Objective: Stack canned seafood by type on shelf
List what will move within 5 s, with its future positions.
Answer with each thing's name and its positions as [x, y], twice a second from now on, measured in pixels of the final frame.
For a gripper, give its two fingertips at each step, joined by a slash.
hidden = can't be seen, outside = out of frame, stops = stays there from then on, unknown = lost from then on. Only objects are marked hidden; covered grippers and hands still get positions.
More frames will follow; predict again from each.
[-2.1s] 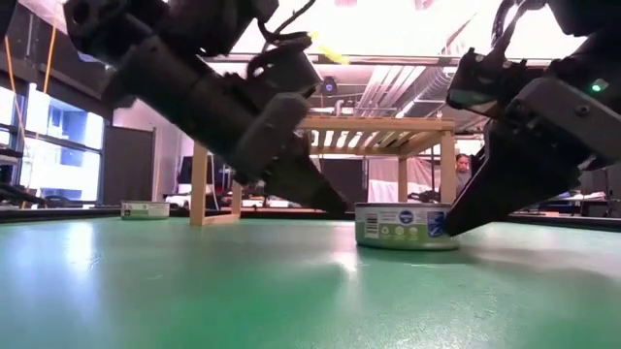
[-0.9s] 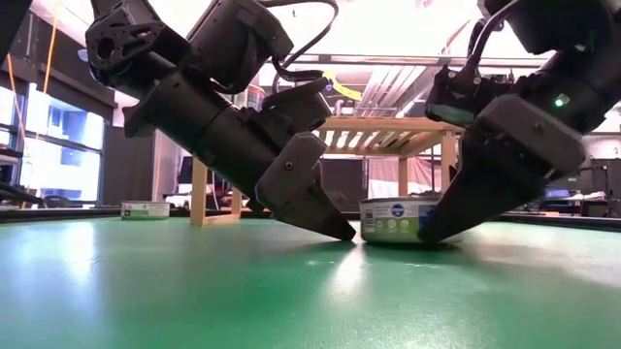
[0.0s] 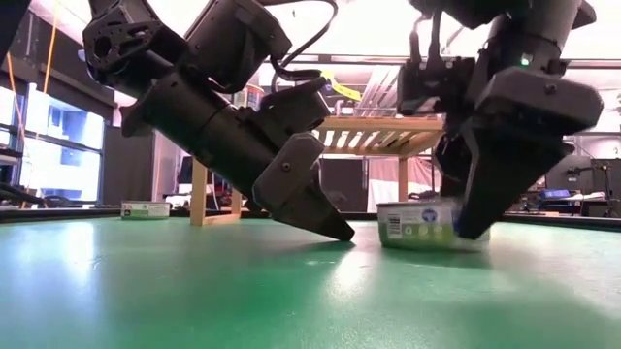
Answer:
green-label tuna can: [433, 225] [427, 226] [424, 227] [424, 228] [423, 228] [421, 227] [419, 225] [416, 220] [413, 215] [402, 204] [402, 129]
robot's left gripper: [347, 240]/[347, 240] [348, 240]/[348, 240] [348, 239]/[348, 239] [348, 240]/[348, 240] [348, 240]/[348, 240] [347, 240]/[347, 240] [363, 231]/[363, 231] [375, 233]/[375, 233] [379, 227]/[379, 227] [331, 233]/[331, 233] [302, 241]/[302, 241]
robot's right gripper: [465, 233]/[444, 229] [486, 223]/[465, 239] [421, 186]/[405, 196] [428, 207]/[406, 215] [422, 207]/[402, 219] [486, 179]/[453, 171] [455, 233]/[449, 229] [408, 248]/[416, 237] [395, 230]/[415, 228] [390, 199]/[416, 215] [410, 158]/[426, 164]

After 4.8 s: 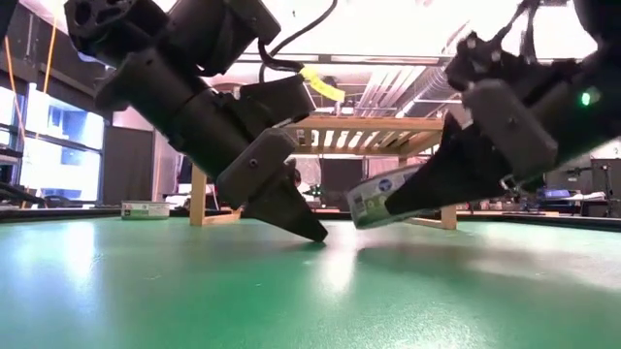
green-label tuna can: [393, 195] [413, 54] [401, 69] [403, 93] [403, 107] [403, 109] stops
robot's left gripper: [319, 239]/[319, 239] [299, 238]/[299, 238] [306, 233]/[306, 233] [308, 229]/[308, 229] [311, 226]/[311, 226] stops
robot's right gripper: [388, 203]/[414, 207] [410, 45]/[427, 74] [379, 77]/[403, 82] [385, 103]/[409, 110] [383, 123]/[409, 128] [382, 117]/[407, 124] [387, 122]/[412, 128] [383, 120]/[406, 129] [382, 118]/[404, 127] [384, 116]/[407, 122] [388, 114]/[410, 122]

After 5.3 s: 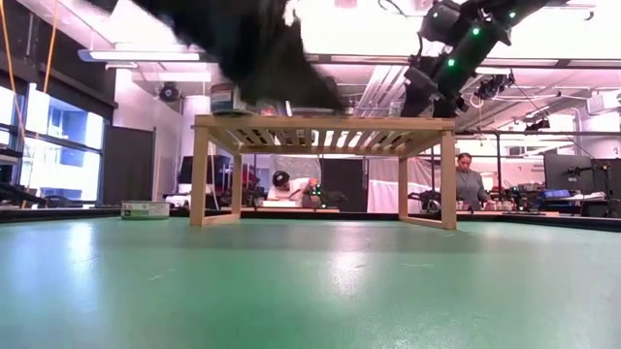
robot's left gripper: [348, 114]/[348, 114] [339, 17]/[339, 17] [332, 45]/[332, 45] [319, 78]/[319, 78] [293, 109]/[293, 109] [289, 109]/[289, 109] [288, 107]/[288, 107] [285, 96]/[285, 96] [304, 68]/[304, 68] [319, 92]/[319, 92] [290, 146]/[290, 146]
robot's right gripper: [399, 128]/[421, 135] [390, 106]/[411, 114] [397, 84]/[417, 90] [392, 87]/[409, 99] [385, 116]/[404, 119] [391, 117]/[411, 118] [409, 66]/[426, 76] outside outside outside [520, 142]/[500, 173]

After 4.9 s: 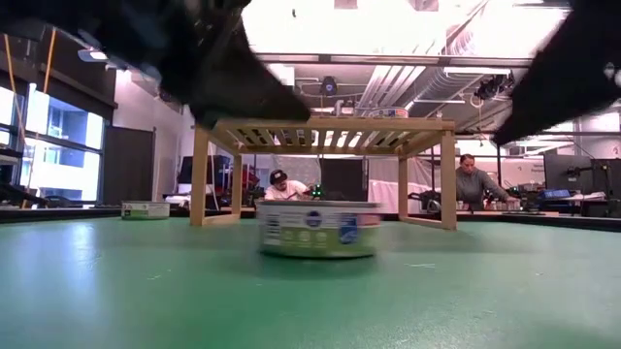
green-label tuna can: [318, 229] [283, 215] [264, 189] [268, 222] [257, 222] [247, 220] [240, 213] [235, 213] [234, 213] [238, 212] [244, 209]
robot's left gripper: [310, 112]/[310, 112] [222, 208]/[222, 208] [220, 173]/[220, 173] [156, 223]/[156, 223] [234, 217]/[234, 217] [238, 234]/[238, 234] [241, 234]/[241, 234] [241, 233]/[241, 233] [241, 233]/[241, 233] [200, 224]/[200, 224] [217, 186]/[217, 186]
robot's right gripper: [513, 91]/[499, 139] [409, 236]/[406, 238] [328, 243]/[341, 237] [307, 249]/[324, 231] [277, 236]/[297, 226] [250, 254]/[275, 252] [232, 244]/[262, 249] [219, 226]/[253, 235] [218, 221]/[259, 233] [230, 243]/[273, 251] [239, 263]/[278, 265]

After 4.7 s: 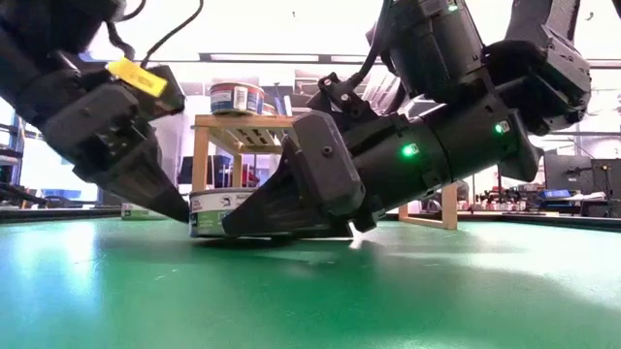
green-label tuna can: [240, 212] [247, 207] [240, 212] [239, 214] [240, 224] [239, 224] [241, 224] [238, 224] [224, 224] stops
robot's left gripper: [193, 218]/[193, 218] [223, 177]/[223, 177] [211, 187]/[211, 187] [241, 161]/[241, 161] [246, 222]/[246, 222] [243, 227]/[243, 227] [242, 229]/[242, 229] [241, 229]/[241, 229] [240, 230]/[240, 230] [241, 231]/[241, 231] [247, 232]/[247, 232]
robot's right gripper: [236, 254]/[277, 259] [238, 263]/[277, 267] [242, 270]/[280, 270] [240, 266]/[278, 264] [241, 271]/[276, 264] [249, 251]/[279, 239] [279, 242]/[308, 234] [231, 236]/[273, 232] [208, 219]/[253, 224] [199, 211]/[244, 221] [208, 211]/[248, 214]

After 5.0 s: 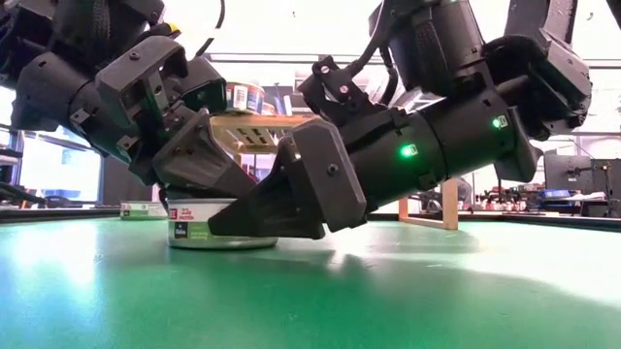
green-label tuna can: [222, 224] [219, 224] [202, 224] [199, 224] [205, 224] [201, 222] [192, 223] [183, 224] [182, 224] [211, 224] [236, 225]
robot's left gripper: [247, 232]/[247, 232] [246, 233]/[246, 233] [241, 172]/[241, 172] [145, 194]/[145, 194] [179, 242]/[179, 242] [191, 236]/[191, 236] [214, 230]/[214, 230] [179, 206]/[179, 206] [117, 202]/[117, 202] [174, 209]/[174, 209] [193, 215]/[193, 215]
robot's right gripper: [208, 211]/[248, 213] [206, 208]/[245, 208] [206, 215]/[250, 224] [222, 229]/[261, 231] [210, 210]/[245, 220] [205, 211]/[232, 213] [205, 213]/[233, 220] [212, 229]/[243, 234] [209, 217]/[237, 222] [192, 188]/[221, 194] [205, 161]/[235, 172]

